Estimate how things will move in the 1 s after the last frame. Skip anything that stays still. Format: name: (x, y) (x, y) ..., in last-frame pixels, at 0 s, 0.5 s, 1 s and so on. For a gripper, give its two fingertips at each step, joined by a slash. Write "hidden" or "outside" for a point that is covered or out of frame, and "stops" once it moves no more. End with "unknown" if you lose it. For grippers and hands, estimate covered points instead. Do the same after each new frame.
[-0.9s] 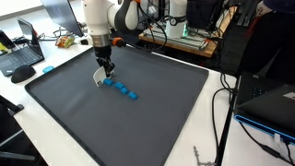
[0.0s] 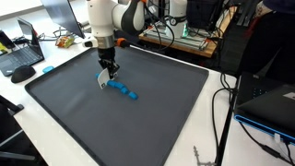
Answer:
white dough cutter: (106, 77) (106, 70) (105, 62)
gripper: (111, 78)/(111, 78) (108, 75)/(108, 75) (109, 63)/(109, 64)

